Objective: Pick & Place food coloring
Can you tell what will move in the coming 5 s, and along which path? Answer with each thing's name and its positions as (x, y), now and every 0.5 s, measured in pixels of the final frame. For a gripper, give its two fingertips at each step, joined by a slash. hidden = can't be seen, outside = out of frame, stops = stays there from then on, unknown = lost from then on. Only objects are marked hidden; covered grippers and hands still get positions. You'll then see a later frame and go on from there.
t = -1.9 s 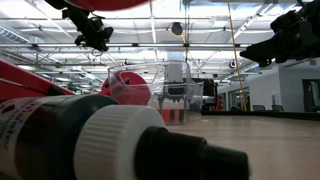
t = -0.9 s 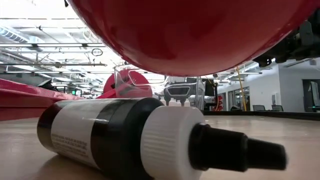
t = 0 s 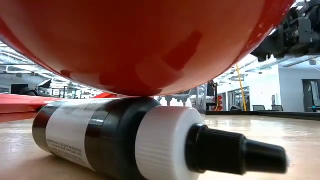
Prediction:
robot's left gripper: (147, 5)/(147, 3) (156, 19)/(156, 17) (158, 30)/(158, 30) (163, 39)/(163, 38) (163, 39)/(162, 39) (163, 39)/(163, 38) (156, 31)/(156, 29) (158, 29)/(159, 28) (169, 13)/(169, 10) outside outside
robot's right gripper: (245, 52)/(240, 56) (248, 7)/(243, 18) (224, 26)/(222, 32) (180, 31)/(179, 36) (163, 34)/(162, 39) (163, 36)/(162, 39) (166, 42)/(166, 42) (179, 23)/(179, 24) (182, 4)/(182, 4) outside outside

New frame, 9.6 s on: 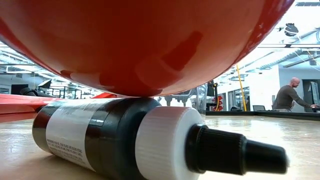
robot's left gripper: outside outside outside outside (119, 2)/outside (136, 60)/(134, 59) (145, 87)/(144, 87) (147, 105)/(145, 104) (150, 92)/(147, 89) (136, 10)/outside outside
robot's right gripper: outside outside outside outside outside outside outside outside outside outside/(183, 1) outside

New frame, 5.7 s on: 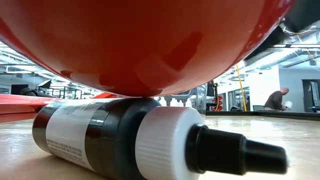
black food coloring bottle: (142, 139) (108, 135) (73, 131) hidden hidden hidden hidden hidden hidden hidden hidden
red plastic ladle: (144, 41) (101, 36) (57, 31) (58, 50) (88, 84) stops
robot's left gripper: (86, 3)/outside outside (87, 3)/outside (88, 5)/outside (89, 9)/outside (90, 14)/outside (90, 13)/outside (90, 13)/outside (90, 13)/outside (102, 2)/outside outside
robot's right gripper: (278, 11)/(243, 38) outside/(227, 107) (96, 110)/(114, 114) (84, 52)/(93, 51) (137, 100)/(109, 87) (128, 112)/(105, 97) (128, 139)/(103, 121) (136, 109)/(127, 103) outside (173, 11)/(171, 11) (157, 22)/(157, 21)

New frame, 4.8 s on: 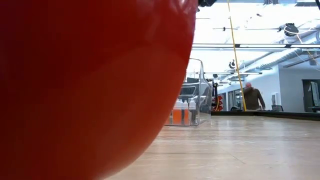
robot's left gripper: outside (132, 2)/outside outside outside outside (142, 53)/(142, 51) (148, 69)/(147, 67) (151, 80)/(151, 78) (149, 77)/(148, 69) (82, 17)/outside (7, 41)/outside
robot's right gripper: (163, 27)/(163, 26) (150, 16)/(151, 16) (147, 13)/(148, 13) (147, 12)/(148, 12) outside outside outside outside stops

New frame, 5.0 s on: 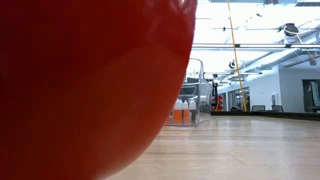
robot's left gripper: (7, 41)/outside outside outside outside outside outside (34, 66)/(23, 58) (39, 63)/(24, 51) (41, 66)/(23, 53) (43, 68)/(25, 56) (42, 76)/(26, 67)

